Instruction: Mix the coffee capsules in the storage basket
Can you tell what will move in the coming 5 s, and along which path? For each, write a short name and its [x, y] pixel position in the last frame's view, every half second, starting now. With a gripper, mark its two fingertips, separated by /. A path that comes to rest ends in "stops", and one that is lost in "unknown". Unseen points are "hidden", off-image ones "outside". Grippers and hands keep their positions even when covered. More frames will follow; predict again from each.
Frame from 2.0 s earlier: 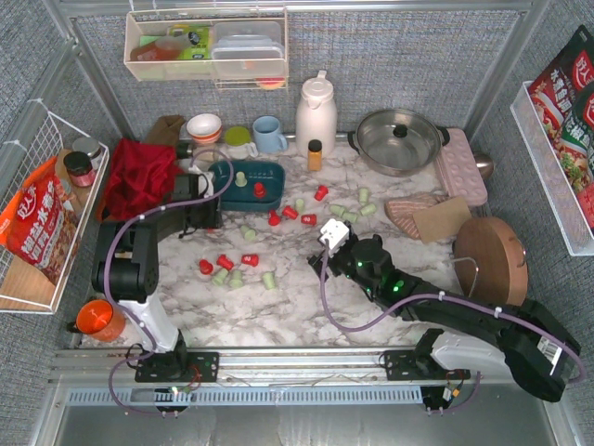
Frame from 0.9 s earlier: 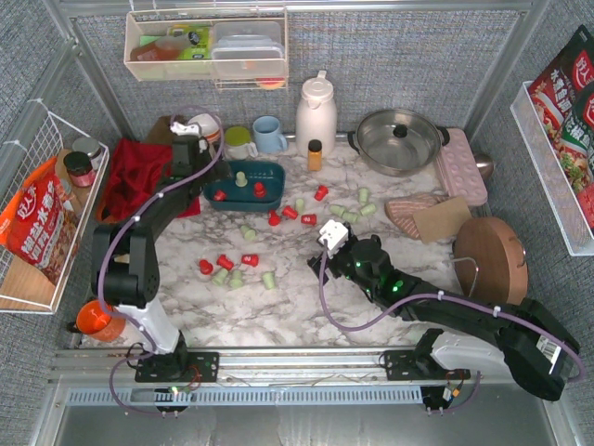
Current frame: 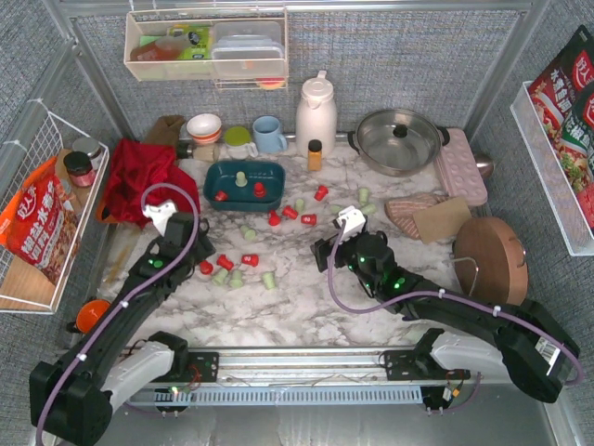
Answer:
red coffee capsule: [205, 267] hidden hidden hidden hidden hidden [223, 185] stops
pale green coffee capsule: [268, 280] [268, 280] [268, 280] [268, 280] [268, 280] [268, 280] [268, 280] hidden hidden hidden [289, 250]
robot's left gripper: [190, 253]/[208, 242] [195, 270]/[210, 261] [194, 268]/[211, 260] [198, 264]/[207, 260] [203, 208]/[211, 204] [222, 160]/[237, 155] [207, 171]/[236, 161] [208, 234]/[237, 224] [207, 251]/[233, 239] [212, 254]/[237, 242] [242, 243]/[261, 236]
robot's right gripper: [312, 245]/[340, 229] [309, 249]/[336, 231] [307, 251]/[334, 232] [307, 252]/[332, 233] [304, 253]/[330, 234] [300, 253]/[324, 237] [273, 272]/[293, 259] [262, 287]/[279, 275] [262, 282]/[274, 274] [265, 282]/[273, 277] [278, 256]/[285, 250]

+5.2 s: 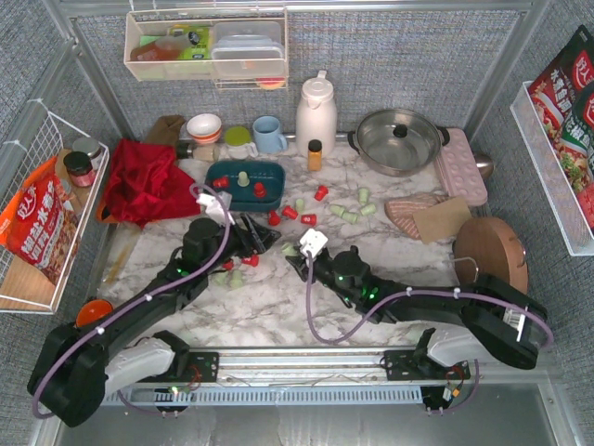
pale green coffee capsule: [289, 250] [297, 249] [304, 248] hidden hidden [246, 188] [243, 193] hidden [242, 192] stops
robot's left gripper: [263, 236]/[280, 232] [290, 236]/[303, 235] [296, 240]/[307, 241] [299, 238]/[305, 238] [249, 183]/[259, 180] [230, 177]/[255, 169] [230, 186]/[257, 177] [243, 207]/[268, 198] [243, 217]/[267, 208] [262, 217]/[286, 212] [292, 228]/[309, 230]
robot's right gripper: [286, 256]/[293, 249] [294, 253]/[300, 245] [300, 248]/[307, 241] [297, 249]/[308, 238] [311, 229]/[332, 218] [341, 214]/[360, 212] [337, 212]/[355, 208] [340, 224]/[355, 221] [341, 226]/[351, 223] [322, 237]/[331, 230] [308, 238]/[314, 227]

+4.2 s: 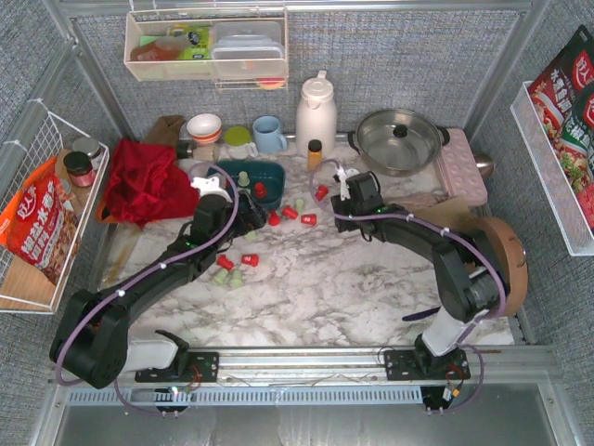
pale green coffee capsule: hidden hidden hidden [309, 236] [270, 200] [256, 182] [255, 179] [255, 179] [255, 179] hidden hidden
pale green coffee capsule: hidden hidden hidden [338, 210] hidden hidden hidden hidden hidden [317, 239] [317, 238]
robot's left gripper: [243, 219]/[267, 209] [280, 222]/[299, 222] [296, 227]/[311, 229] [307, 229]/[311, 229] [269, 196]/[276, 195] [222, 172]/[247, 164] [220, 179]/[248, 171] [232, 198]/[257, 189] [235, 203]/[259, 193] [266, 208]/[291, 204] [289, 224]/[305, 228]
robot's right gripper: [336, 222]/[347, 218] [314, 241]/[322, 232] [305, 240]/[311, 228] [303, 241]/[310, 227] [306, 236]/[328, 211] [337, 213]/[366, 205] [332, 201]/[351, 198] [326, 212]/[342, 209] [330, 216]/[339, 213] [319, 237]/[327, 229] [311, 238]/[316, 227]

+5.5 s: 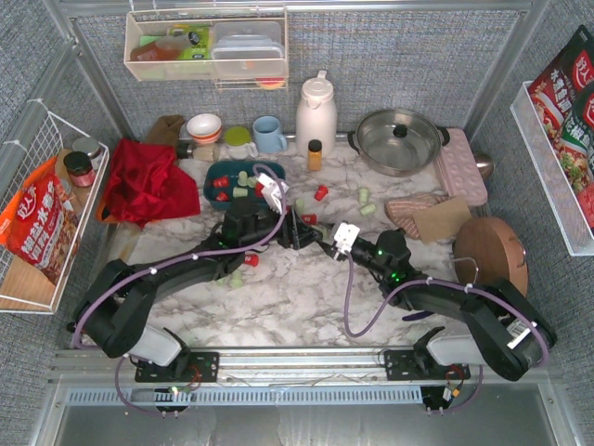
pale green coffee capsule: [320, 231] [319, 231] [283, 202] hidden hidden [252, 192] [252, 198] stops
robot's left gripper: [311, 229]/[322, 234] [318, 229]/[319, 230] [277, 201]/[284, 202] [241, 179]/[248, 177] [233, 169]/[240, 167] [214, 183]/[241, 173] [205, 216]/[228, 206] [205, 270]/[227, 262] [214, 278]/[229, 273] [217, 278]/[230, 273] [212, 246]/[224, 241]
robot's right gripper: [311, 235]/[317, 223] [306, 244]/[322, 214] [318, 224]/[342, 200] [357, 205]/[389, 203] [352, 205]/[384, 203] [350, 207]/[382, 204] [350, 208]/[381, 205] stops

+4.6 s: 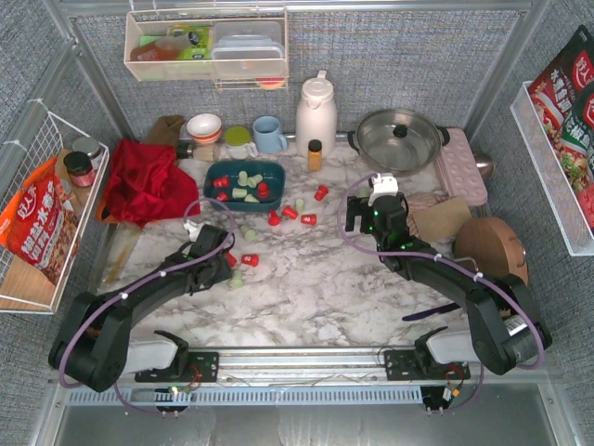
red coffee capsule: [227, 258] [227, 259] [227, 259] hidden hidden hidden hidden hidden [227, 237] [227, 206] [226, 191]
robot's left gripper: [219, 276]/[230, 272] [212, 232]/[224, 227] [227, 162]/[244, 156] [215, 182]/[242, 171] [216, 248]/[241, 239] [216, 271]/[234, 255] [225, 261]/[234, 248] [224, 256]/[231, 247] [218, 207]/[227, 199] [210, 177]/[232, 163] [219, 199]/[245, 189]

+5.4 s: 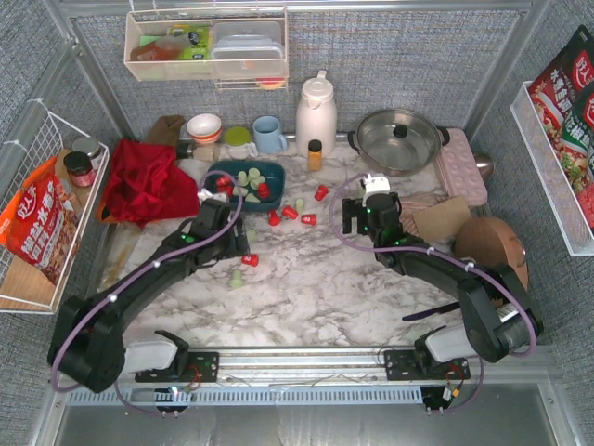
pale green coffee capsule: [236, 279] [236, 279] hidden hidden hidden [216, 229] hidden hidden hidden hidden [236, 184]
robot's left gripper: [225, 251]/[249, 246] [222, 279]/[244, 272] [227, 287]/[247, 281] [226, 284]/[241, 280] [228, 266]/[240, 262] [212, 237]/[224, 234] [227, 173]/[239, 170] [226, 180]/[251, 172] [238, 202]/[265, 194] [239, 217]/[266, 210] [238, 221]/[265, 214]
robot's right gripper: [346, 214]/[377, 210] [344, 215]/[374, 210] [343, 216]/[373, 211] [343, 215]/[373, 210] [343, 215]/[373, 210] [342, 216]/[371, 211] [348, 213]/[379, 209] [353, 213]/[382, 214] [358, 203]/[378, 210] [367, 211]/[381, 218] [374, 216]/[379, 219]

